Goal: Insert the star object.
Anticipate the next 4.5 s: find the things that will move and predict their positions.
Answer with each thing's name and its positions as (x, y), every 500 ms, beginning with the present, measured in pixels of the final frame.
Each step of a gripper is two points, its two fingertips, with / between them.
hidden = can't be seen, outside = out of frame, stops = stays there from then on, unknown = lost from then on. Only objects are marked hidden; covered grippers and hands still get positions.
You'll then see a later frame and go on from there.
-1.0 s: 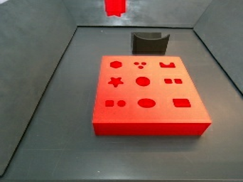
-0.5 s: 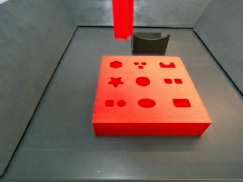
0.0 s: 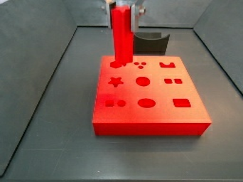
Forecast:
red star-shaped peg: (123, 35) (118, 43) (118, 48) (120, 57) (116, 61) (115, 64) (115, 71) (115, 78) (114, 80) (112, 81)
gripper: (132, 28)/(114, 26) (128, 39)/(111, 35) (127, 43)/(111, 39) (128, 53)/(114, 48) (124, 57)/(110, 52) (125, 61)/(110, 56) (124, 66)/(109, 61) (123, 76)/(110, 70) (121, 78)/(108, 73) (121, 78)/(108, 73)

